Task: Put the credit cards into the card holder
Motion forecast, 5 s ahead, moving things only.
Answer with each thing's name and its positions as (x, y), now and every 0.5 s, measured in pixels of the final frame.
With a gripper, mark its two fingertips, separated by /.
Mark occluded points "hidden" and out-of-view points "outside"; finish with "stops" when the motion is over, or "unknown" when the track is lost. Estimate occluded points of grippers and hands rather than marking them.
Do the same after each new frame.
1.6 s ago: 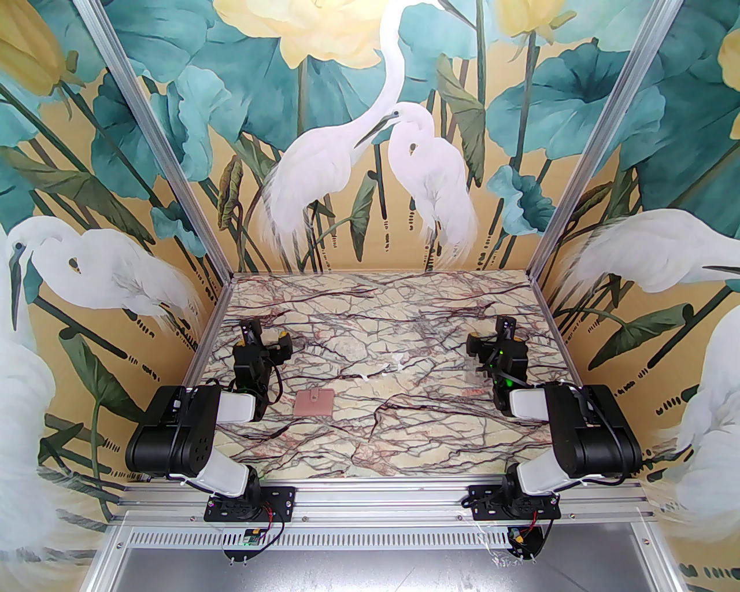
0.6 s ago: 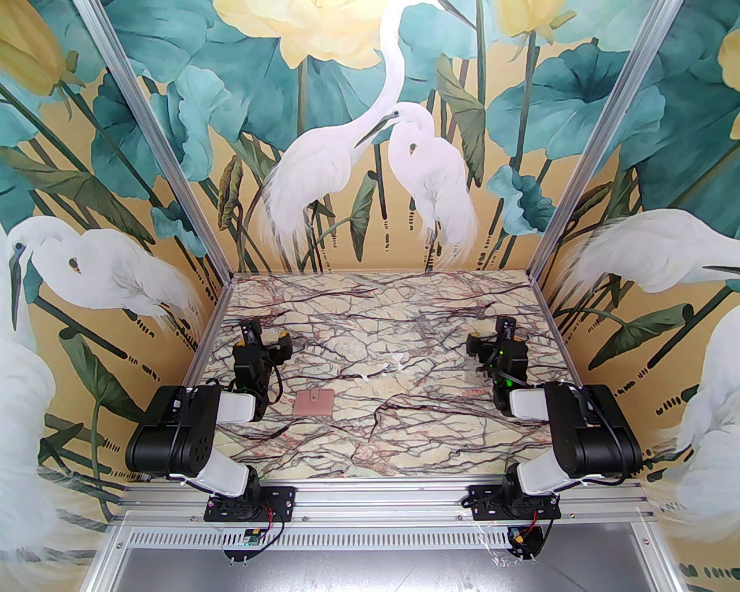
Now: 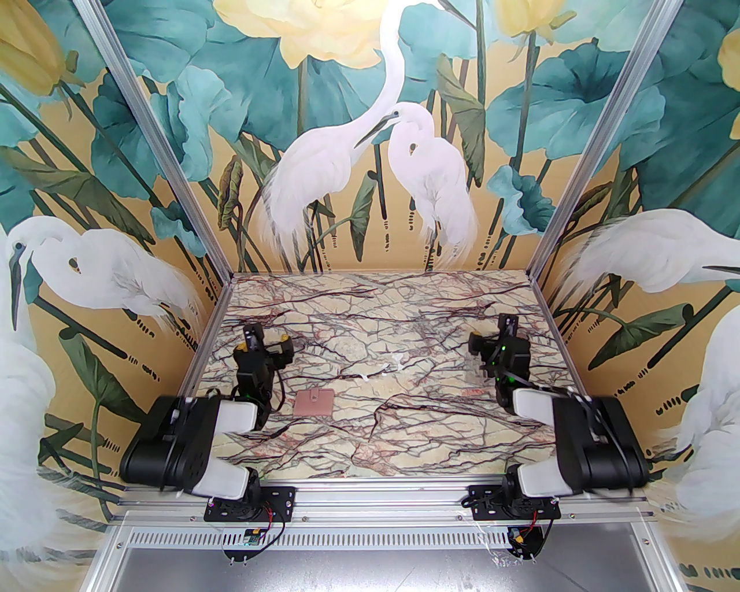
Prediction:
pink card holder: (313, 402) (313, 402) (313, 402) (313, 402) (318, 403) (322, 404) (335, 403) (359, 398) (370, 397) stops
left gripper: (258, 340)/(286, 336) (275, 357)/(297, 359) (291, 375)/(309, 382) (296, 395)/(309, 404) (302, 395)/(313, 403) (308, 394)/(318, 403) (322, 393)/(331, 403) (349, 392)/(356, 403) (358, 387)/(364, 399) (353, 387)/(358, 399) (351, 385)/(356, 396)
right gripper: (473, 335)/(499, 336) (421, 356)/(442, 350) (370, 376)/(385, 363) (332, 387)/(340, 375) (334, 409)/(341, 396) (335, 430)/(342, 416) (347, 434)/(352, 420) (372, 410)/(377, 398) (382, 398)/(387, 387) (378, 399)/(382, 387) (375, 402)/(379, 390)

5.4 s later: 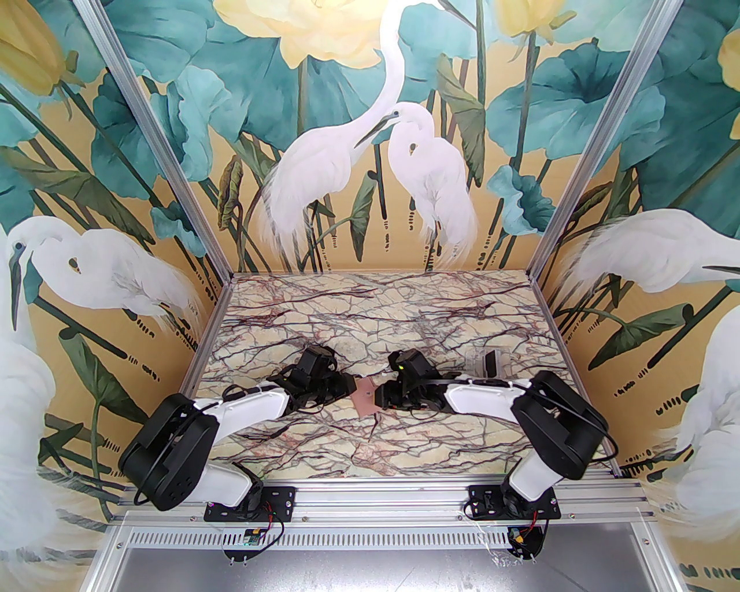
right gripper: (375, 404)/(378, 392) (380, 399)/(384, 388) (377, 401)/(380, 391) (371, 383)/(377, 373) (369, 389)/(374, 380) (368, 395)/(375, 390) (367, 395)/(375, 391) (365, 395)/(373, 392) stops

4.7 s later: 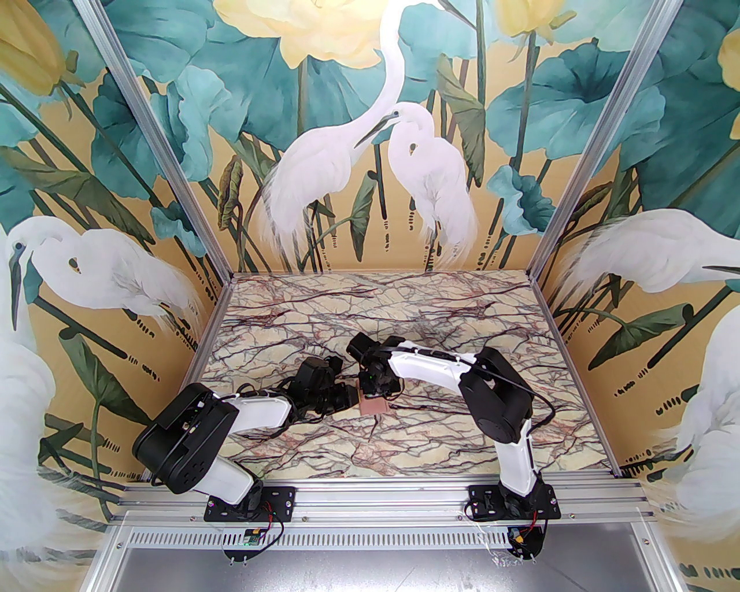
left gripper: (356, 392)/(360, 401) (355, 392)/(359, 401) (356, 391)/(359, 401) (342, 382)/(346, 392) (332, 381)/(336, 390) (336, 387)/(340, 396) (349, 388)/(353, 397) (356, 388)/(360, 397) stops
right gripper: (365, 397)/(370, 394) (366, 396)/(369, 394) (377, 392)/(379, 391) (376, 387)/(378, 385) (371, 385)/(373, 383) (375, 386)/(378, 384) (384, 388)/(386, 386) (395, 390)/(397, 388) (398, 389)/(400, 386) (392, 386)/(395, 382) (379, 386)/(382, 382)

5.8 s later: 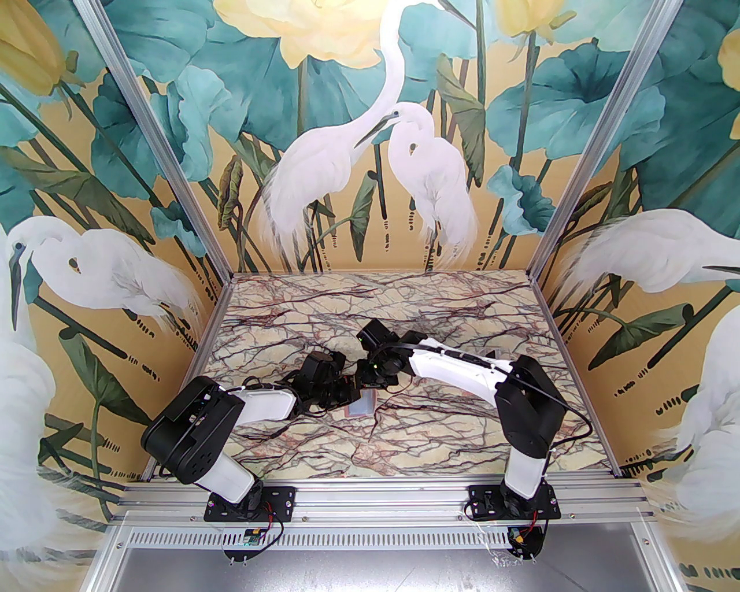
right gripper: (358, 385)/(362, 382) (377, 383)/(381, 380) (385, 377)/(389, 375) (358, 366)/(362, 362) (361, 382)/(364, 379) (376, 395)/(379, 392) (386, 402)/(390, 400) (385, 401)/(389, 399) stops

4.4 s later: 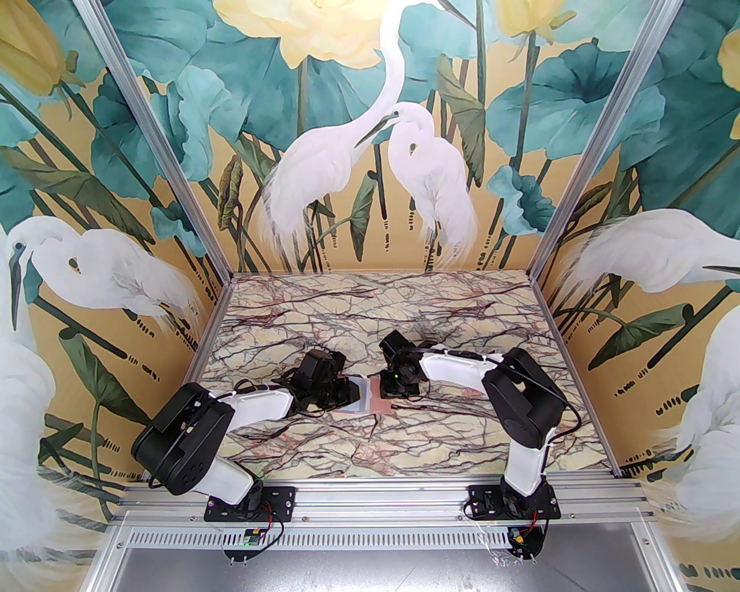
right gripper: (383, 398)/(386, 395) (382, 398)/(385, 395) (382, 398)/(385, 395) (382, 398)/(385, 395) (382, 398)/(385, 395) (379, 395)/(383, 393) (377, 387)/(380, 385) (375, 382)/(378, 378) (387, 368)/(391, 363) (467, 355)/(479, 354) (475, 361)/(490, 361)

